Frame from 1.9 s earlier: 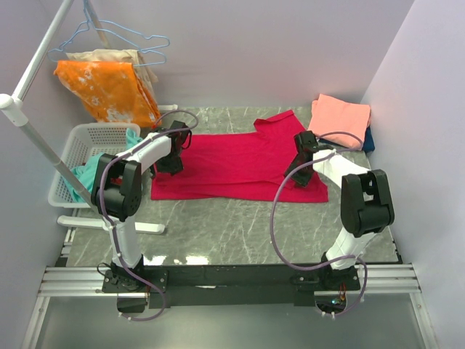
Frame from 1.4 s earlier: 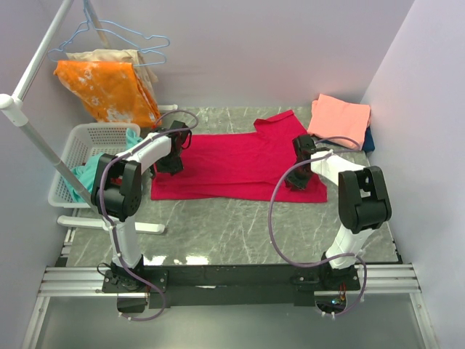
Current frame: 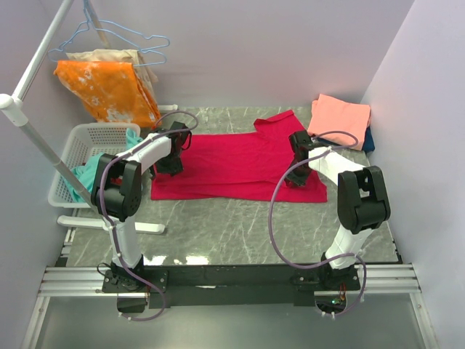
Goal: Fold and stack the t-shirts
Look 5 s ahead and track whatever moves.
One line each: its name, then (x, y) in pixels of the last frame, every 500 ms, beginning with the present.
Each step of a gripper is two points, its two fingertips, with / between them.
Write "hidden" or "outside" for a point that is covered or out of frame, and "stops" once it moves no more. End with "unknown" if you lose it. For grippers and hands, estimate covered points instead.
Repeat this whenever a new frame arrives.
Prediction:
robot's left gripper: (153, 179)/(170, 176) (152, 180)/(170, 176) (152, 180)/(169, 176) (151, 178)/(169, 174) (152, 176)/(170, 172) (157, 190)/(173, 187) (162, 186)/(178, 183) (158, 181)/(173, 178) (157, 181)/(173, 177) (152, 193)/(169, 189) (150, 195)/(168, 192)
robot's right gripper: (288, 185)/(290, 186) (288, 182)/(288, 182) (281, 161)/(281, 161) (270, 150)/(270, 150) (274, 151)/(284, 156) (277, 165)/(287, 171) (277, 166)/(287, 171) (277, 167)/(287, 172) (278, 174)/(288, 179) (285, 190)/(294, 194) (295, 192)/(303, 197)

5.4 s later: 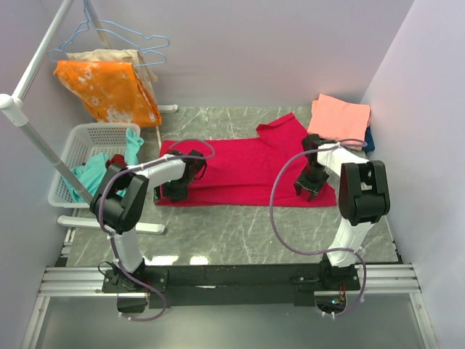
robot's left gripper: (154, 202)/(171, 201) (152, 207)/(170, 206) (144, 185)/(161, 176) (144, 176)/(160, 167) (144, 176)/(161, 168) (145, 176)/(162, 168) (145, 176)/(161, 168) (144, 176)/(161, 168) (144, 176)/(161, 168) (156, 173)/(172, 166) (169, 170)/(184, 165)
robot's right gripper: (301, 196)/(309, 201) (309, 200)/(317, 204) (271, 171)/(279, 173) (210, 187)/(219, 185) (200, 198)/(209, 194) (197, 207)/(205, 203) (198, 206)/(206, 202) (203, 197)/(211, 194) (201, 182)/(207, 180) (227, 158)/(235, 158) (215, 176)/(223, 173)

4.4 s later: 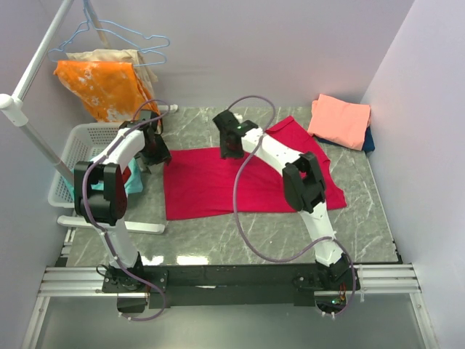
robot's left gripper: (152, 173)/(167, 166) (169, 171)/(184, 166) (170, 167)/(185, 162) (171, 165)/(185, 160) (171, 164)/(186, 159) (171, 164)/(186, 159) (171, 164)/(185, 158) (171, 163)/(185, 158) (170, 162)/(184, 156) (169, 160)/(184, 154) (164, 151)/(180, 145)
robot's right gripper: (225, 159)/(233, 159) (219, 170)/(227, 169) (188, 197)/(196, 192) (180, 199)/(187, 194) (180, 207)/(187, 202) (183, 206)/(183, 206) (183, 208)/(183, 208) (183, 213)/(183, 213) (188, 199)/(196, 194) (223, 148)/(232, 147) (254, 136)/(263, 138)

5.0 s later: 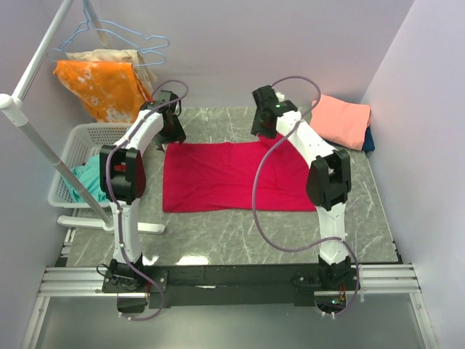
robot's left gripper: (164, 150)/(180, 144) (167, 148)/(181, 142) (169, 146)/(178, 142) (171, 147)/(172, 146) (172, 151)/(173, 150) (179, 150)/(180, 150) (179, 146)/(180, 146) (180, 144)/(180, 144) (179, 140)/(180, 139) (180, 136)/(180, 136) (178, 133)/(179, 133)
robot's right gripper: (256, 135)/(265, 137) (253, 138)/(262, 140) (263, 136)/(272, 139) (269, 132)/(278, 135) (285, 126)/(292, 130) (288, 110)/(294, 115) (288, 115)/(294, 121) (291, 114)/(295, 118) (290, 117)/(293, 122) (294, 119)/(296, 122) (295, 119)/(297, 122)

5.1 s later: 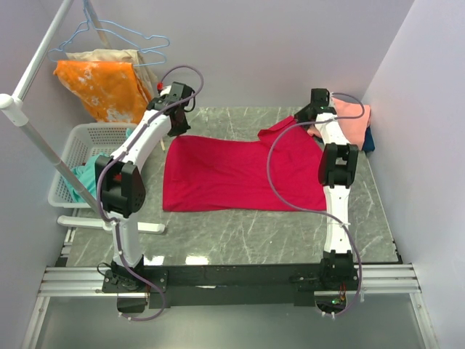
red t-shirt: (254, 172) (254, 173) (254, 173) (254, 172) (254, 172) (254, 173) (254, 173) (254, 174) (255, 177) (257, 184) (257, 184)
robot's left gripper: (178, 134)/(178, 134) (177, 139)/(178, 139) (178, 139)/(178, 139) (179, 137)/(179, 136) (181, 137)/(181, 136) (181, 139)/(182, 139) (178, 140)/(179, 140) (165, 144)/(166, 143) (168, 148)/(168, 148) (165, 162)/(166, 162) (164, 157)/(165, 157)
robot's right gripper: (294, 119)/(296, 122) (293, 120)/(297, 123) (294, 108)/(306, 112) (288, 111)/(304, 114) (289, 132)/(306, 135) (291, 144)/(306, 147) (290, 165)/(306, 167) (292, 171)/(308, 173) (290, 188)/(306, 191) (288, 198)/(303, 201) (292, 166)/(308, 170)

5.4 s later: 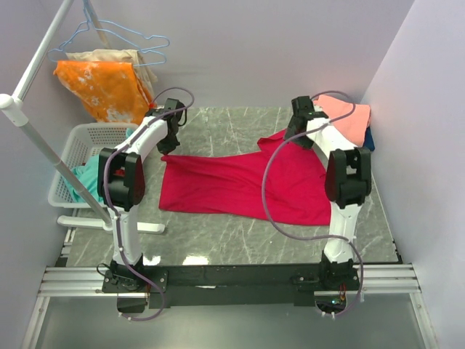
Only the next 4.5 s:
robot's right gripper: (290, 142)/(303, 148) (281, 115)/(293, 121) (284, 122)/(295, 128) (294, 120)/(304, 127) (293, 128)/(301, 134) (292, 128)/(299, 133) (296, 130)/(299, 133) (294, 128)/(298, 132) (299, 131)/(299, 131) (299, 131)/(299, 131)

